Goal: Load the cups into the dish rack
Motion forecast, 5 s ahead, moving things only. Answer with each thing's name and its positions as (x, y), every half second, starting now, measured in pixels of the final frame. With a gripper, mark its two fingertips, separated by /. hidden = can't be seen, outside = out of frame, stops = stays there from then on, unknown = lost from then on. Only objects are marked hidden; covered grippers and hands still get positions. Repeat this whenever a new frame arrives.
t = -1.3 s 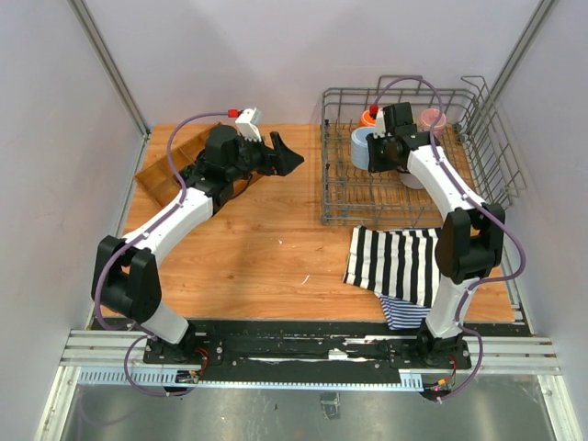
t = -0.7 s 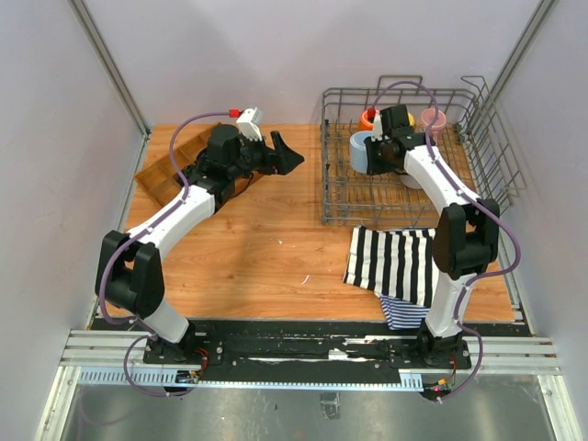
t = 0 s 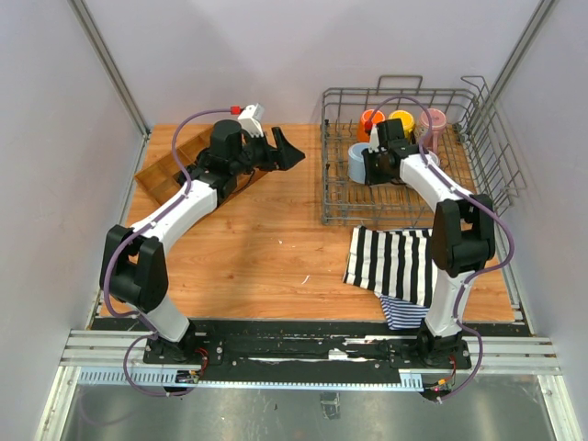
robot's left gripper: (283, 153)/(303, 154) (283, 157)/(303, 157) (284, 159)/(303, 158) (285, 161)/(304, 160) (276, 159)/(297, 157) (232, 167)/(259, 160) (198, 197)/(228, 187) (178, 224)/(208, 218) (177, 218)/(207, 214) (175, 214)/(205, 209) (175, 214)/(205, 209)
robot's right gripper: (366, 183)/(371, 182) (367, 187)/(371, 186) (368, 188)/(373, 187) (373, 197)/(384, 195) (383, 181)/(399, 179) (393, 189)/(429, 186) (416, 225)/(456, 224) (413, 232)/(454, 230) (405, 247)/(442, 244) (396, 241)/(431, 240) (395, 237)/(428, 234)

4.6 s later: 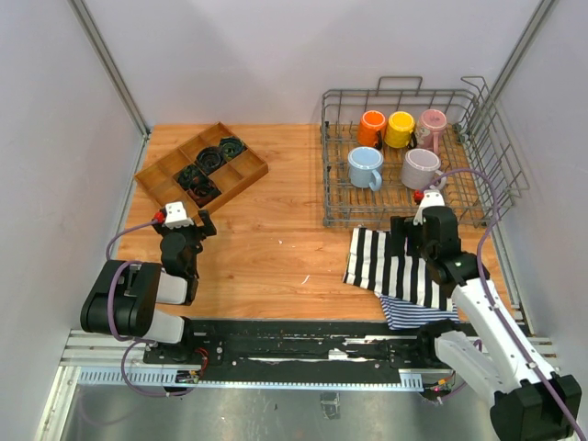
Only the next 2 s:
robot's right gripper: (394, 239)/(429, 237) (398, 237)/(431, 235) (402, 229)/(433, 228) stops

